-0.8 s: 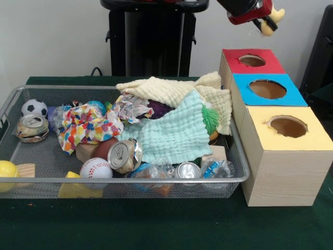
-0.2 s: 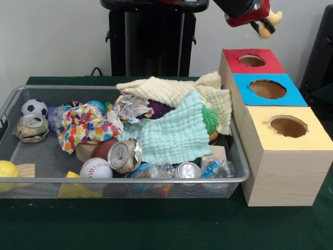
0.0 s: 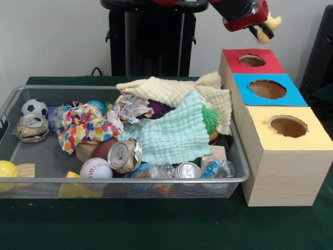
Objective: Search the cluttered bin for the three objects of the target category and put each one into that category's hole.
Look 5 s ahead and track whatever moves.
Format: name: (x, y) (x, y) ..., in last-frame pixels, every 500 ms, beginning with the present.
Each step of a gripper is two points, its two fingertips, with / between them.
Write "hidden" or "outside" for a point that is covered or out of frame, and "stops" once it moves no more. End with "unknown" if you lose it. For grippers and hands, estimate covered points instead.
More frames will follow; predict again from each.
pale yellow plush toy: (268, 28) (266, 35) (264, 45) (263, 50) (263, 50) (262, 51) (260, 49) (259, 49) (258, 49) (257, 49) (257, 55)
gripper: (266, 41)/(263, 42) (264, 49)/(261, 50) (263, 58)/(260, 59) (262, 62)/(259, 63) (262, 63)/(259, 64) (260, 64)/(257, 64) (258, 63)/(256, 63) (257, 61)/(254, 62) (257, 61)/(254, 62) (255, 61)/(252, 62) (260, 59)/(246, 63)

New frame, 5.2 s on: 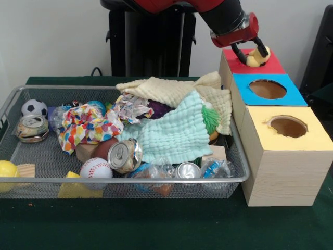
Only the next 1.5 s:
gripper: (261, 58)/(246, 62) (260, 57)/(245, 61) (254, 53)/(238, 57) (248, 48)/(232, 53)

